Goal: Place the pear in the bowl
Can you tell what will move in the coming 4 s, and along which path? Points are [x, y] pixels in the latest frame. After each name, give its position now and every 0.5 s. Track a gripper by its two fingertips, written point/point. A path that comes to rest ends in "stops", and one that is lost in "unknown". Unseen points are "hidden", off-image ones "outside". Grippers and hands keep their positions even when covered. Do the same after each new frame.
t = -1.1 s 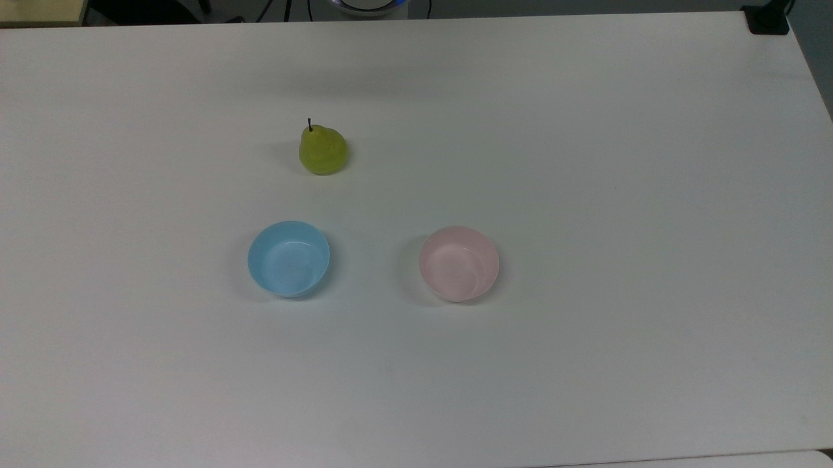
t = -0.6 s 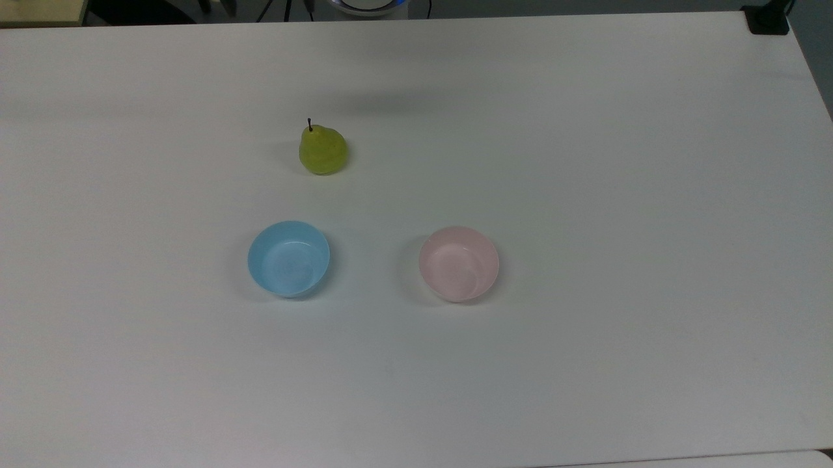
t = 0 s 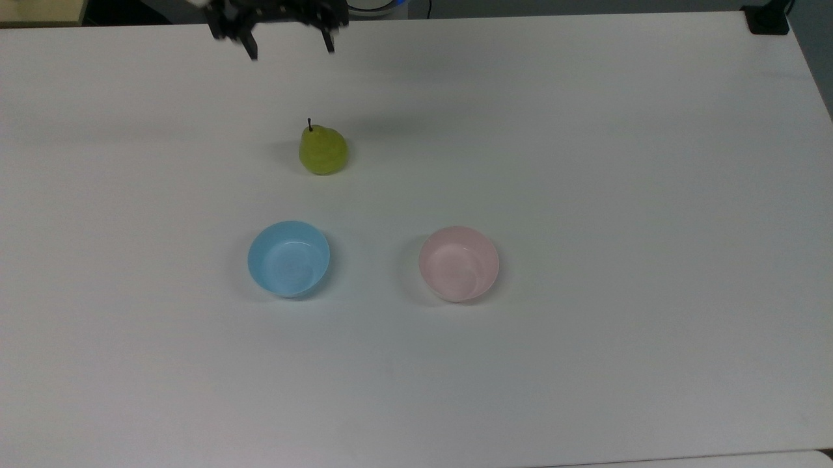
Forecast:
green pear: [323, 149] [323, 149] [323, 149] [323, 151] [326, 155] [347, 164] [408, 187] [453, 227] [459, 262]
black robot gripper: [254, 60]/[332, 52] [277, 158]/[342, 147] [290, 156]/[348, 143] [299, 154]/[346, 141] [307, 155]/[346, 143] [326, 163]/[367, 150] [382, 187]/[427, 171] [427, 226]/[472, 212] [433, 249]/[487, 236]

